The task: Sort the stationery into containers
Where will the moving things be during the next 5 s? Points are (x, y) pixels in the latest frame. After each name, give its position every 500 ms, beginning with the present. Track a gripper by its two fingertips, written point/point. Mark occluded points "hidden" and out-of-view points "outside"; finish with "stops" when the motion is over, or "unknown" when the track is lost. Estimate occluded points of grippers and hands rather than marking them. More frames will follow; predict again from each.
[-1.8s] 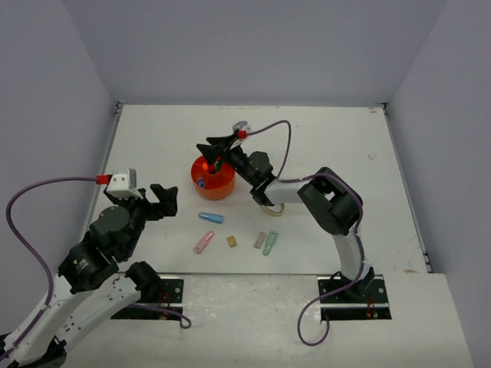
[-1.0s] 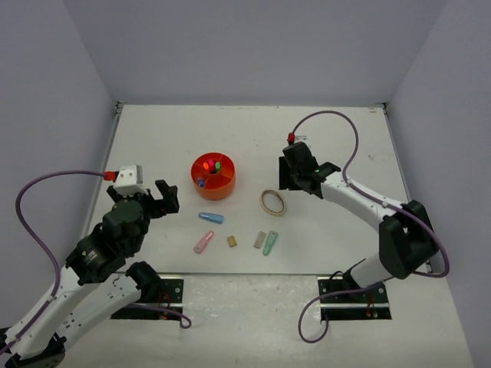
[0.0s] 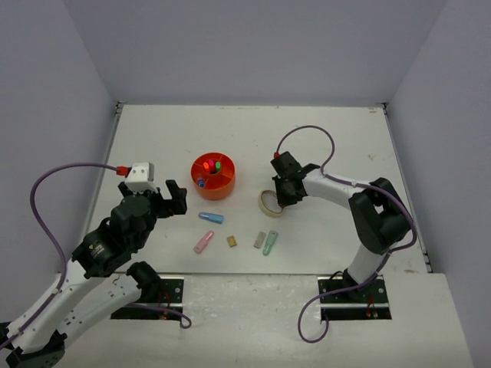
beige tape roll: (271, 203) (240, 202) (234, 198) (210, 141) (208, 142) (208, 150) (208, 159) stops
robot's left gripper: (155, 190)/(185, 189) (219, 182)/(238, 186) (231, 180)/(234, 180) (210, 129)/(214, 131) (211, 127)/(214, 130) (214, 138)/(216, 141) (207, 137)/(216, 147) (165, 119)/(192, 125) (151, 179)/(178, 178) (152, 183)/(179, 182) (160, 183)/(186, 184)
robot's right gripper: (282, 205)/(282, 205) (247, 197)/(248, 196) (243, 197)/(256, 190) (272, 196)/(300, 190) (282, 214)/(306, 205) (280, 217)/(304, 207) (277, 218)/(302, 207) (266, 223)/(288, 221) (262, 233)/(276, 234) (267, 241)/(279, 242) (267, 245)/(273, 246)

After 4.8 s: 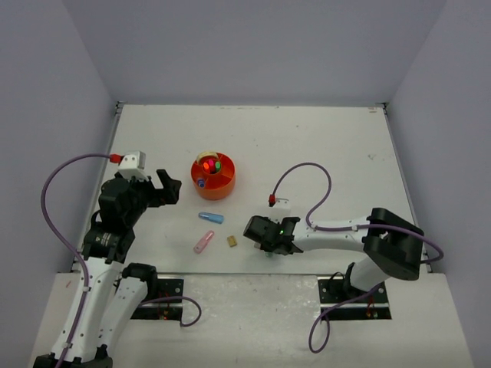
green correction tape: (269, 245) (258, 230) (255, 218) (261, 215) (263, 214) (263, 215) (265, 215) (248, 186) (231, 162) (228, 166) (226, 170)
robot's left gripper: (152, 183)/(179, 182) (193, 186)/(209, 191) (252, 219)/(260, 227) (254, 212)/(264, 220) (257, 211)/(265, 217) (256, 200)/(262, 205) (264, 205)/(266, 206) (256, 176)/(258, 177) (230, 148)/(233, 148) (224, 154)/(231, 154) (212, 140)/(239, 141)
robot's right gripper: (266, 243)/(272, 243) (255, 238)/(261, 237) (249, 220)/(255, 216) (258, 217)/(264, 213) (260, 215)/(266, 212) (259, 219)/(264, 215) (260, 218)/(266, 214) (260, 221)/(287, 211) (284, 221)/(309, 217) (285, 224)/(310, 219) (265, 233)/(291, 225)

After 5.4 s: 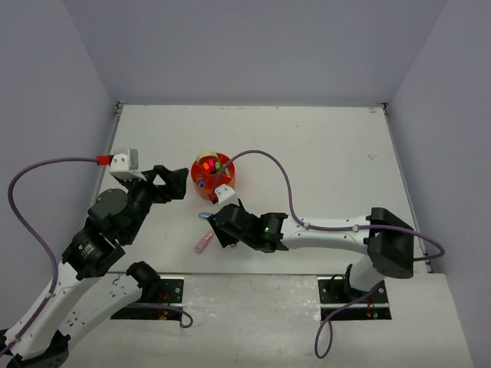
blue correction tape: (211, 218) (211, 218) (211, 218) (210, 220) (208, 224) (217, 217) (226, 189) (228, 162) (224, 163) (226, 164) (227, 166)
robot's left gripper: (158, 169)/(186, 168) (155, 188)/(184, 189) (157, 188)/(185, 191) (155, 188)/(183, 191) (154, 188)/(182, 190) stops
robot's right gripper: (219, 232)/(233, 222) (216, 227)/(229, 211) (210, 221)/(220, 207) (214, 221)/(219, 215) (212, 227)/(216, 222) (221, 224)/(225, 219) (246, 187)/(252, 183) (229, 168)/(234, 166) (225, 171)/(231, 170) (228, 168)/(234, 167) (225, 169)/(236, 167)

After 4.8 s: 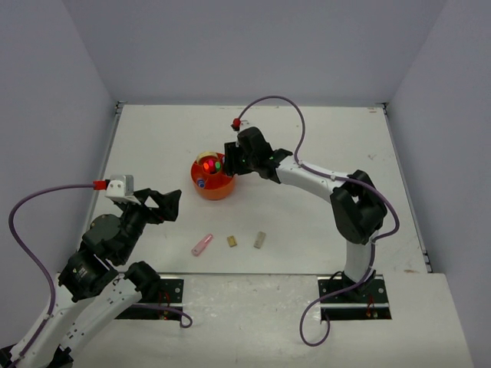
pink correction tape: (202, 245) (202, 245) (202, 245) hidden hidden (210, 248) (217, 239) (227, 225) (229, 220) (241, 176) (232, 158)
robot's left gripper: (151, 188)/(179, 190) (151, 188)/(179, 190) (192, 218)/(218, 221) (187, 249)/(214, 251) (202, 241)/(214, 242) (210, 243)/(215, 243) (215, 234)/(220, 234) (224, 222)/(228, 222) (219, 219)/(235, 218) (183, 187)/(213, 186) (165, 197)/(194, 199)
robot's right gripper: (225, 169)/(236, 167) (227, 173)/(239, 170) (257, 193)/(275, 188) (266, 198)/(284, 191) (269, 198)/(286, 192) (269, 199)/(287, 192) (249, 226)/(262, 217) (223, 240)/(231, 235) (225, 232)/(227, 230) (240, 178)/(243, 177) (234, 167)/(237, 166)

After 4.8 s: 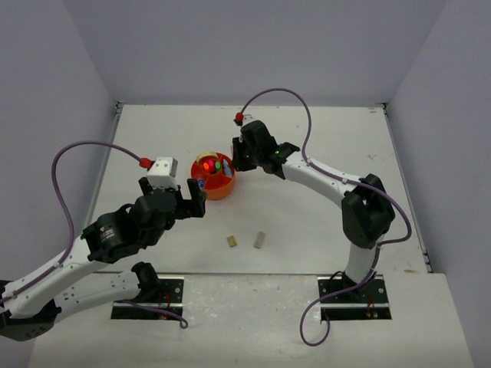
pink correction tape: (233, 156) (231, 159) (229, 163) (228, 172) (228, 172) (228, 172) (228, 172) hidden hidden hidden hidden
robot's left gripper: (173, 192)/(204, 193) (165, 201)/(194, 202) (169, 201)/(198, 203) (169, 200)/(197, 203) (160, 200)/(189, 201) (155, 201)/(185, 200) (155, 201)/(184, 200) (156, 202)/(185, 201) (152, 202)/(180, 201) stops
robot's right gripper: (233, 165)/(236, 164) (232, 166)/(235, 165) (229, 165)/(233, 164) (228, 165)/(233, 163) (244, 199)/(270, 196) (257, 231)/(266, 232) (254, 238)/(258, 239) (233, 214)/(236, 213) (220, 172)/(221, 169) (217, 185)/(217, 181) (215, 185)/(215, 181)

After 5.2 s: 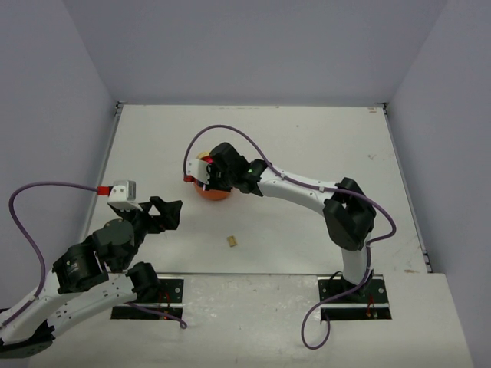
small yellow eraser: (232, 241) (232, 241) (232, 241) (232, 241) hidden hidden hidden hidden hidden hidden (225, 183)
robot's right gripper: (214, 183)/(214, 179) (213, 186)/(214, 176) (220, 190)/(224, 181) (226, 238)/(233, 234) (230, 244)/(238, 241) (234, 240)/(236, 239) (219, 199)/(221, 197) (219, 179)/(220, 177) (218, 185)/(220, 180) (224, 186)/(227, 179) (298, 177)/(329, 171)

